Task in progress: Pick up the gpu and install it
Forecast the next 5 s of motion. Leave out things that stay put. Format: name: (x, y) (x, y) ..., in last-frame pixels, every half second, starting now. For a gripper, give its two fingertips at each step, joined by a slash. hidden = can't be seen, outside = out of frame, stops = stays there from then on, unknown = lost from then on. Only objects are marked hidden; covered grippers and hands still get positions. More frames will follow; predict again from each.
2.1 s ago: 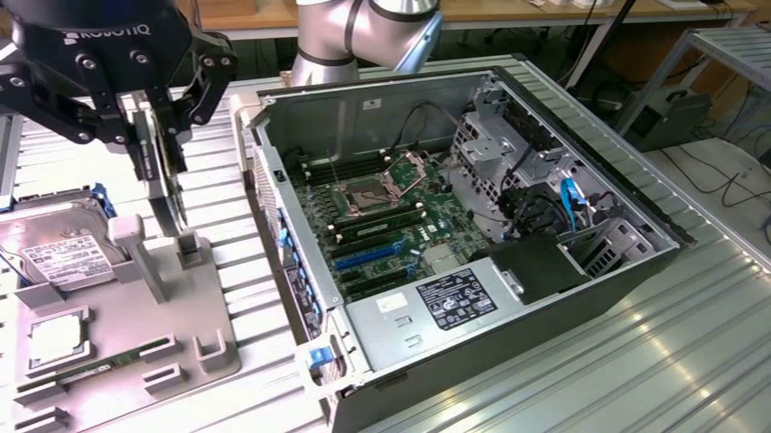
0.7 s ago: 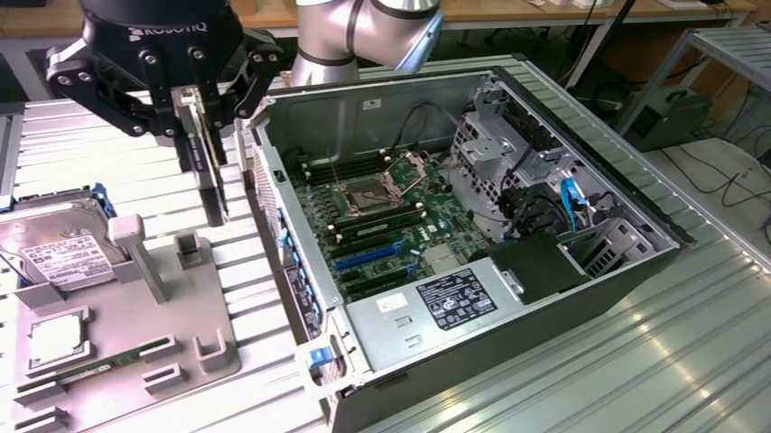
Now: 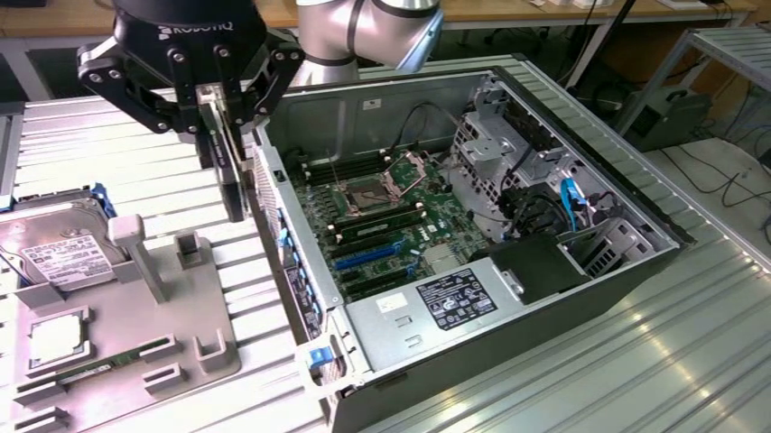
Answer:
graphics card: (224, 158) (238, 155) (253, 153) (267, 150) (278, 148) (289, 146) (299, 144) (308, 142) (320, 140) (330, 139) (341, 137)
gripper: (237, 156)/(213, 161) (250, 154)/(227, 158) (262, 152)/(240, 156) (274, 150)/(252, 154) (284, 148)/(262, 152) (293, 146)/(272, 151) (302, 145)/(281, 149) (312, 143)/(292, 147) (323, 141)/(303, 145) (333, 139)/(313, 143) (341, 138)/(321, 142)

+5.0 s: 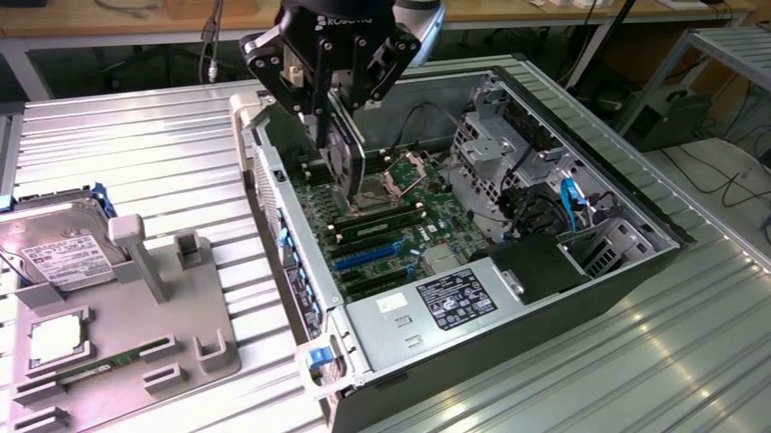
graphics card: (341, 137) (351, 135) (362, 133) (372, 131) (384, 129) (394, 127) (404, 126) (413, 124) (422, 123) (431, 122) (441, 120)
gripper: (341, 138)/(321, 142) (350, 136)/(331, 140) (360, 135)/(341, 138) (369, 133)/(350, 137) (380, 131)/(362, 135) (389, 130)/(371, 133) (397, 128)/(380, 132) (408, 126)/(391, 130) (417, 125)/(400, 128) (426, 123)/(410, 127) (433, 122)/(417, 125)

